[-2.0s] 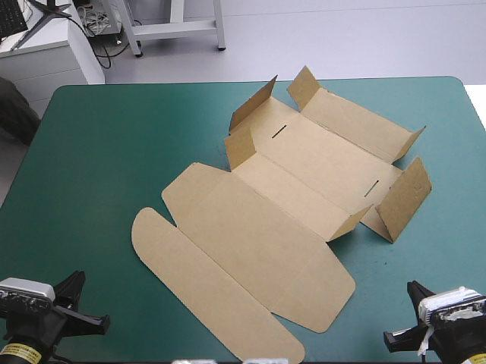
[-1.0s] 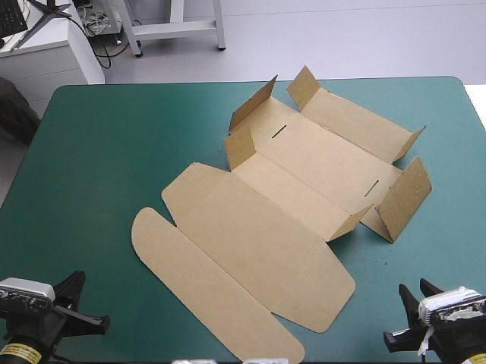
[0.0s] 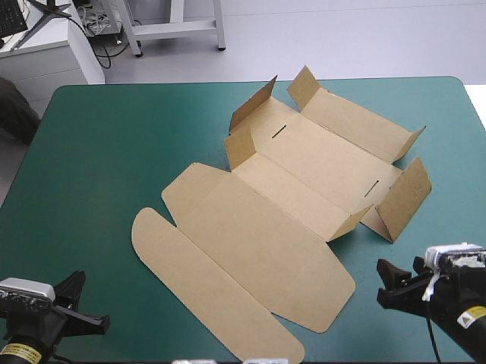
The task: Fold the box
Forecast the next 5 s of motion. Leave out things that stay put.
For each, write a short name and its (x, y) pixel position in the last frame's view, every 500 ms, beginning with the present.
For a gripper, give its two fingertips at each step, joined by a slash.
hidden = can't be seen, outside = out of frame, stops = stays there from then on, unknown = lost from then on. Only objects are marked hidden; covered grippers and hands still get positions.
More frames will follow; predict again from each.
brown cardboard box: (279, 214) (279, 214) (278, 214) (273, 218) (269, 221) (296, 206) (293, 220) (252, 255) (250, 264) stops
right gripper: (380, 260)/(418, 258) (359, 223)/(375, 217) (344, 211)/(354, 198) (346, 215)/(353, 205) (347, 218)/(352, 211) (358, 158)/(359, 152) (333, 153)/(333, 147) (269, 173)/(270, 167) (256, 188)/(258, 182) (255, 185)/(258, 173) (292, 166)/(304, 151)

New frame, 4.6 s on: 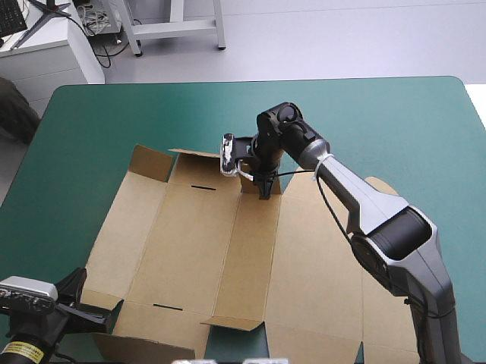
left gripper: (79, 268)/(86, 269) (77, 268)/(83, 269) (75, 268)/(81, 268) (68, 266)/(88, 270) (62, 265)/(94, 271) (64, 254)/(103, 258) (80, 228)/(113, 227) (95, 213)/(122, 208) (104, 234)/(122, 227) (112, 251)/(123, 243) (120, 252)/(127, 248)
right gripper: (255, 184)/(258, 171) (299, 162)/(312, 147) (342, 143)/(365, 127) (357, 195)/(374, 184) (372, 246)/(382, 241) (380, 276)/(387, 274) (379, 276)/(385, 274) stops

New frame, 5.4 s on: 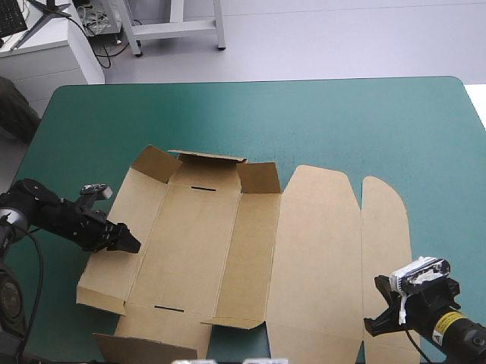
brown cardboard box: (252, 263) (253, 263) (253, 254) (257, 241) (255, 260) (248, 265) stops
left gripper: (134, 251)/(140, 246) (131, 252)/(137, 247) (136, 222)/(141, 220) (160, 154)/(164, 158) (199, 154)/(201, 161) (209, 167)/(209, 174) (211, 173)/(211, 180) stops
right gripper: (376, 278)/(382, 275) (376, 278)/(382, 275) (376, 278)/(382, 275) (376, 278)/(382, 275) (376, 278)/(382, 275) (376, 278)/(382, 275) (370, 279)/(388, 271) (387, 255)/(422, 245) (387, 210)/(419, 203) (361, 165)/(380, 159) (339, 133)/(346, 127)

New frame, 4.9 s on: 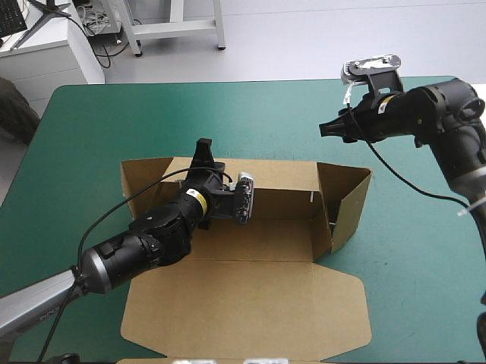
right gripper: (340, 129)/(348, 123) (333, 150)/(340, 146) (330, 166)/(336, 163) (335, 178)/(341, 176) (329, 207)/(335, 203) (317, 222)/(322, 217) (308, 230)/(314, 225) (301, 228)/(311, 223) (299, 220)/(312, 216) (300, 212)/(314, 209) (298, 203)/(309, 201)

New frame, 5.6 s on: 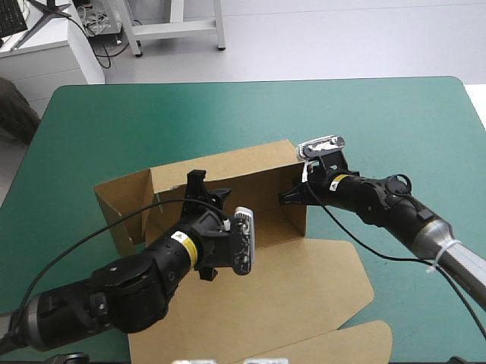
brown cardboard box: (243, 265) (267, 256) (287, 248) (297, 245) (299, 250) (299, 252) (300, 253) (300, 253) (300, 253) (300, 253) (304, 246)
left gripper: (204, 174)/(228, 191) (154, 157)/(200, 167) (71, 134)/(127, 143) (17, 144)/(82, 149) (30, 204)/(90, 198) (70, 240)/(86, 240) (94, 249)/(101, 251) (98, 250)/(104, 252) (102, 250)/(108, 253) stops
right gripper: (292, 193)/(298, 190) (311, 175)/(317, 173) (334, 161)/(340, 159) (338, 156)/(344, 154) (329, 162)/(335, 160) (328, 163)/(334, 162) (322, 150)/(336, 146) (328, 139)/(347, 133) (330, 173)/(350, 165) (333, 187)/(344, 182) (341, 177)/(348, 175)

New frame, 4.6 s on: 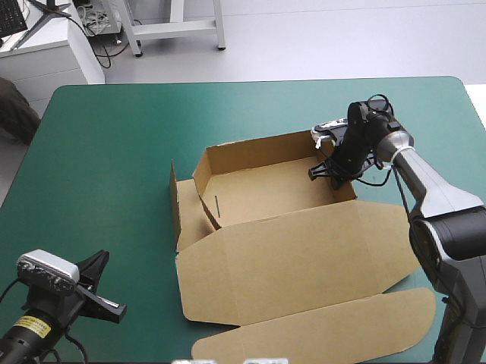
brown cardboard box: (300, 253) (305, 244) (320, 216) (320, 201) (320, 200) (319, 200) (317, 200) (329, 199) (320, 205) (313, 211) (299, 218)
left gripper: (102, 250)/(109, 253) (102, 250)/(108, 253) (100, 250)/(108, 253) (84, 239)/(119, 252) (96, 215)/(128, 224) (122, 201)/(147, 206) (149, 187)/(166, 189) (196, 182)/(199, 189) (219, 168)/(220, 176) (217, 149)/(221, 158) (205, 153)/(207, 160)
right gripper: (333, 188)/(343, 184) (342, 175)/(349, 173) (379, 148)/(386, 146) (396, 144)/(403, 142) (396, 144)/(404, 142) (396, 144)/(403, 142) (395, 144)/(402, 142) (401, 143)/(408, 141) (387, 146)/(395, 143) (374, 147)/(382, 145) (344, 148)/(352, 146)

